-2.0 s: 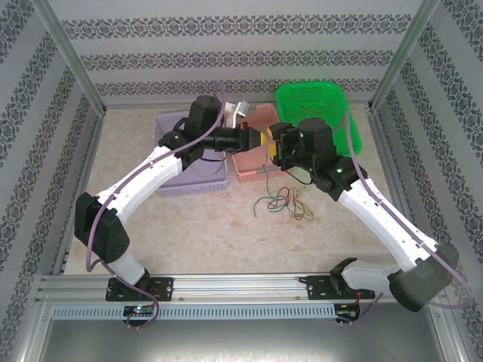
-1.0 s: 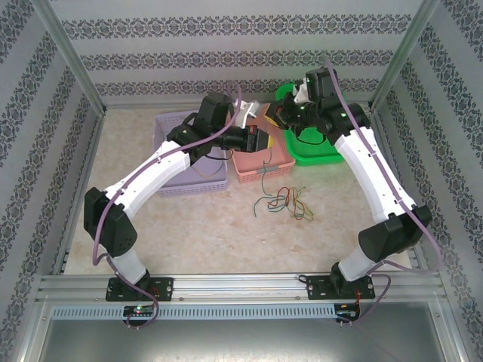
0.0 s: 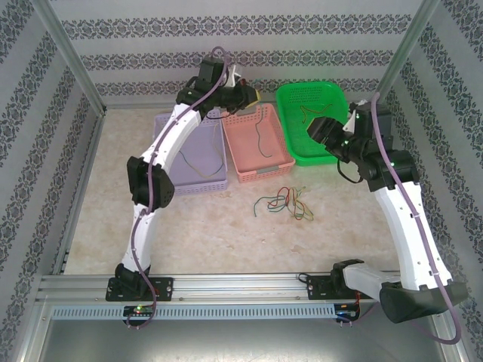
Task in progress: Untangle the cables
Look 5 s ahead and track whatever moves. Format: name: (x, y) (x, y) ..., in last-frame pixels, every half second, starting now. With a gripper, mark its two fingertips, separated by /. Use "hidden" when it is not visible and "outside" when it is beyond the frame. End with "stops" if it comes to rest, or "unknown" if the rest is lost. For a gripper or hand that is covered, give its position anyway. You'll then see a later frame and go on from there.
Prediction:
dark green cable: (260, 133) (256, 138) (253, 143) stops
teal green cable: (272, 203) (272, 203) (272, 203) (272, 203) (272, 203) (272, 203) (274, 197) (274, 193) (262, 190) (257, 182) (260, 162)
red cable: (289, 201) (289, 201) (289, 201) (289, 201) (289, 201) (289, 201) (291, 198) (294, 196) (297, 197) (304, 200) (306, 201)
yellow-green cable: (301, 204) (301, 204) (301, 204) (301, 204) (301, 204) (301, 204) (303, 202) (306, 200) (309, 197) (312, 194) (314, 192)
robot's left gripper: (258, 99)/(258, 99) (253, 124)/(253, 124) (245, 128)/(254, 119) (240, 111)/(249, 104) (244, 212)/(253, 212) (251, 209)/(260, 210) (258, 210)/(258, 210) (240, 187)/(240, 187) (226, 189)/(226, 189) (213, 176)/(213, 176) (223, 157)/(223, 157)
robot's right gripper: (312, 127)/(327, 138) (306, 140)/(320, 150) (303, 143)/(317, 153) (302, 171)/(315, 179) (291, 204)/(302, 209) (285, 203)/(295, 213) (289, 202)/(297, 211) (298, 201)/(300, 203) (297, 196)/(300, 199) (300, 197)/(308, 205) (306, 175)/(318, 189)

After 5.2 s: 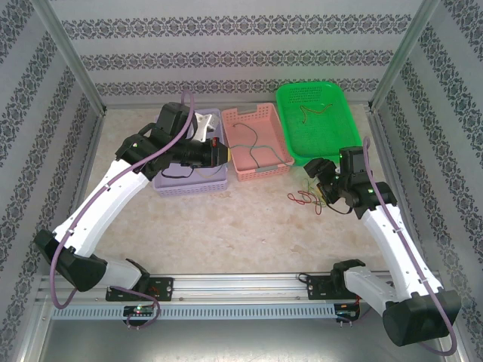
teal green cable: (263, 151) (269, 171) (257, 227) (253, 227) (253, 227) (253, 198) (264, 168) (266, 151) (260, 139) (256, 136) (254, 138)
robot's left gripper: (229, 156)/(229, 156) (232, 168)/(232, 168) (220, 210)/(220, 210) (211, 210)/(211, 210) (210, 211)/(210, 211) (212, 210)/(212, 210) (239, 215)/(239, 215) (252, 181)/(252, 181) (252, 154)/(252, 154) (247, 149)/(258, 154) (237, 123)/(251, 124)
robot's right gripper: (307, 170)/(317, 186) (300, 174)/(309, 189) (284, 199)/(297, 205) (276, 225)/(288, 223) (277, 232)/(283, 231) (295, 188)/(295, 188) (292, 122)/(293, 123) (280, 98)/(280, 98) (271, 98)/(271, 98) (271, 111)/(271, 111) (266, 123)/(266, 123)

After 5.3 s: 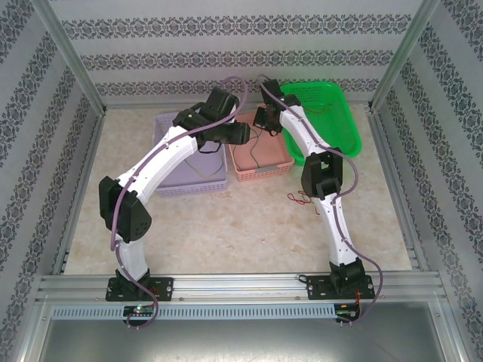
teal green cable: (253, 140) (258, 138) (263, 137) stops
robot's left gripper: (231, 133)/(244, 134) (221, 139)/(235, 140) (200, 137)/(214, 134) (191, 149)/(203, 144) (190, 149)/(202, 144) (190, 146)/(202, 141) (191, 144)/(203, 139) (193, 147)/(204, 141) stops
robot's right gripper: (263, 127)/(264, 127) (260, 121)/(273, 127) (270, 98)/(276, 101) (257, 121)/(267, 122) (256, 122)/(265, 123) (259, 124)/(265, 126) (259, 129)/(268, 131) (253, 119)/(260, 121) (251, 136)/(259, 138) (253, 142)/(258, 144) (256, 140)/(258, 141)

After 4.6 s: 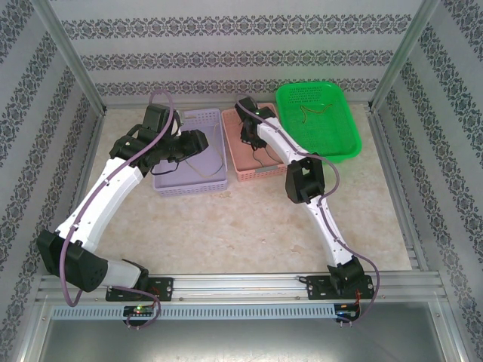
dark green cable: (254, 140) (252, 143) (252, 143) (255, 142) (256, 153) (256, 155) (256, 153) (257, 150) (257, 148) (257, 145) (257, 143)
teal green cable: (265, 139) (266, 139) (266, 139) (266, 140) (269, 147) (270, 148) (269, 147) (269, 145) (269, 144) (269, 140) (268, 137)
pink plastic basket: (257, 142) (257, 142) (257, 142) (257, 142) (260, 152) (261, 155) (261, 154) (261, 151) (261, 149) (260, 145) (260, 142)
robot's left gripper: (193, 149)/(205, 143) (193, 148)/(205, 143) (193, 148)/(204, 142) (193, 149)/(205, 143) (194, 154)/(205, 148) (218, 167)/(227, 161) (258, 200)/(264, 196) (259, 192)/(264, 188) (257, 191)/(262, 187) (254, 182)/(259, 178) (251, 176)/(260, 169)
robot's right gripper: (254, 141)/(258, 143) (254, 140)/(259, 142) (257, 142)/(257, 142) (260, 138)/(260, 138) (259, 153)/(259, 153) (258, 153)/(258, 153) (258, 154)/(258, 154) (259, 164)/(259, 164) (258, 162)/(258, 163) (259, 144)/(269, 146) (307, 169)/(317, 174)

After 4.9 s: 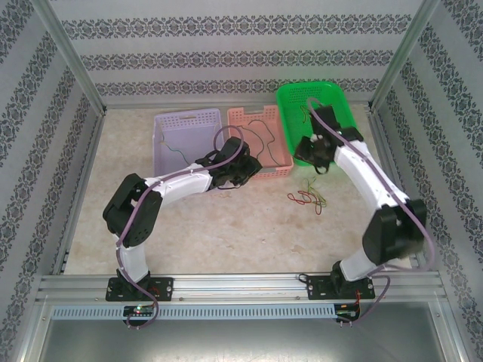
red cable: (306, 201) (306, 201) (306, 201) (306, 201) (305, 202) (304, 204) (296, 201) (258, 179) (236, 169) (241, 165) (242, 164)
robot's left gripper: (252, 174)/(258, 168) (260, 182)/(272, 177) (285, 202)/(299, 199) (294, 199)/(308, 200) (295, 200)/(303, 201) (297, 198)/(300, 198) (290, 199)/(290, 199) (247, 174)/(247, 174) (222, 166)/(222, 166) (225, 162)/(225, 162) (230, 162)/(230, 162)
robot's right gripper: (299, 155)/(308, 159) (311, 184)/(325, 192) (309, 185)/(316, 189) (308, 187)/(315, 191) (307, 189)/(315, 193) (307, 190)/(314, 194) (307, 191)/(313, 194) (313, 193)/(314, 193) (299, 165)/(308, 169) (259, 180)/(265, 181) (249, 172)/(252, 172)

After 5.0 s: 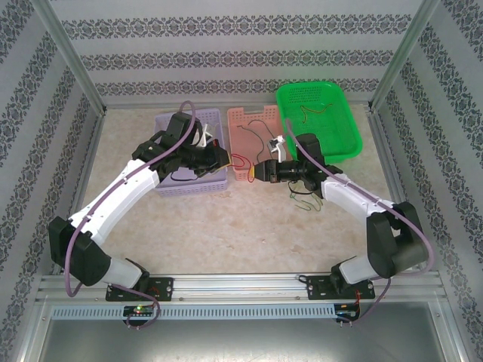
red cable: (242, 164) (256, 154) (253, 155) (253, 157) (258, 148) (265, 138) (270, 130) (267, 135) (263, 139) (271, 132) (291, 115)
robot's left gripper: (230, 162)/(230, 162) (230, 164)/(230, 164) (206, 185)/(206, 185) (192, 193)/(192, 193) (191, 191)/(191, 191) (205, 183)/(205, 183) (229, 160)/(229, 160) (237, 142)/(237, 142) (243, 144)/(243, 144) (244, 146)/(244, 146) (233, 165)/(244, 154)
robot's right gripper: (249, 172)/(252, 172) (275, 151)/(275, 152) (299, 116)/(299, 116) (316, 109)/(316, 110) (317, 117)/(317, 117) (326, 99)/(326, 99) (332, 89)/(333, 90) (341, 100)/(348, 113) (287, 129)/(292, 146) (285, 136)/(285, 137) (313, 88)/(313, 89)

